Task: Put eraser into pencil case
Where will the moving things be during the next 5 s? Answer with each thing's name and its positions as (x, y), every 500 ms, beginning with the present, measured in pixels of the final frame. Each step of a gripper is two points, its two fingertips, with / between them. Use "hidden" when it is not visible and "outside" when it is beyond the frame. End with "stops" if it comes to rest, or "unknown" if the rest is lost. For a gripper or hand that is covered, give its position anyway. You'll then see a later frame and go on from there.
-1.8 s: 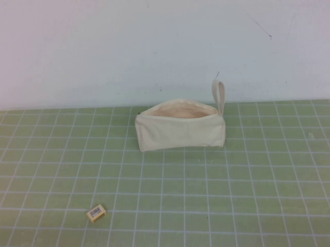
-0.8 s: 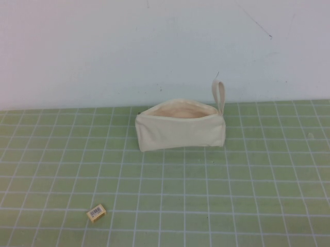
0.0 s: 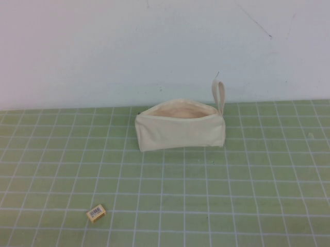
robot's left gripper: outside outside outside outside (75, 178)/(75, 178) (96, 199)/(110, 215) (103, 208)/(107, 212) (110, 189)/(111, 190) (99, 206)/(112, 216) (99, 208)/(108, 215) (103, 206)/(106, 209)

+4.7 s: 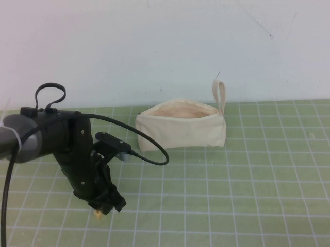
small yellow eraser with barcode: (101, 211) (101, 211) (128, 170) (155, 129) (171, 105) hidden hidden hidden hidden hidden hidden
robot's left gripper: (101, 206)/(107, 210) (103, 206)/(106, 208) (117, 163)/(120, 166) (163, 92)/(167, 94) (172, 96)/(182, 102) (165, 65)/(167, 66) outside outside outside (8, 186)/(8, 186) outside

